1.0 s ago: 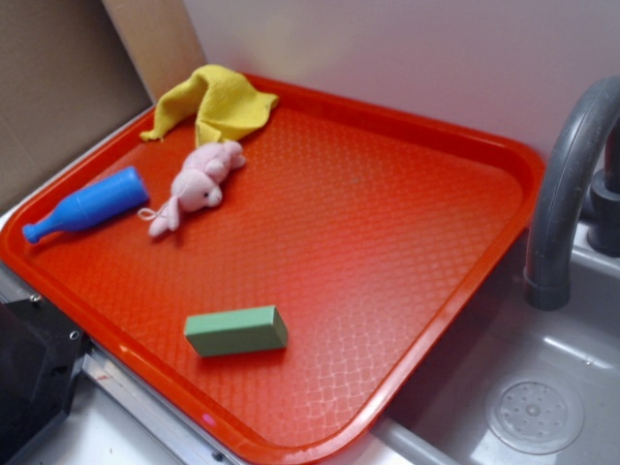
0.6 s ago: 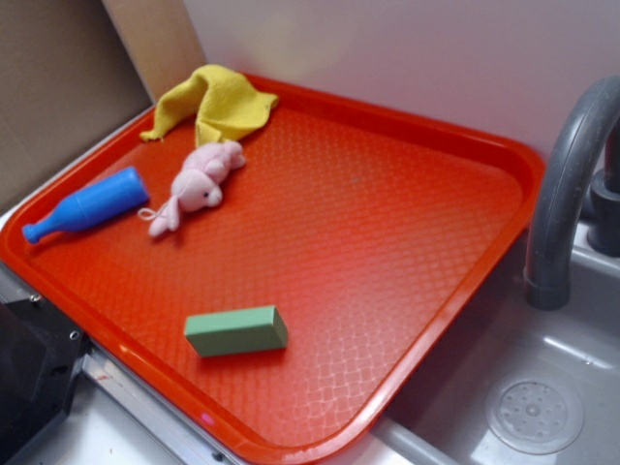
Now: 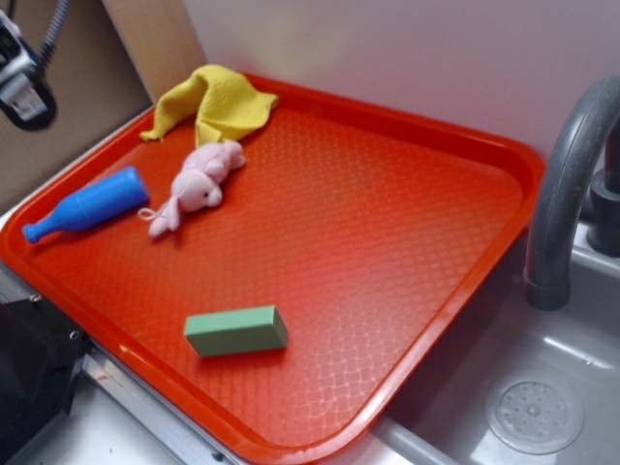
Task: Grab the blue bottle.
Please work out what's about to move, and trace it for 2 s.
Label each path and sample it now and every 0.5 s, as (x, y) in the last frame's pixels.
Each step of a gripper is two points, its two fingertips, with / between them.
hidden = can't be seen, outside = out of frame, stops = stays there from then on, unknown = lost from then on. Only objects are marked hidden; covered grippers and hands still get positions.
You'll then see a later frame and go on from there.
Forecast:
blue plastic bottle: (93, 203) (93, 203) (96, 202) (103, 175) (108, 98)
black robot gripper: (37, 124)/(8, 97) (119, 183)/(92, 151) (143, 219)/(123, 182) (156, 191)/(129, 154) (179, 98)/(125, 65)

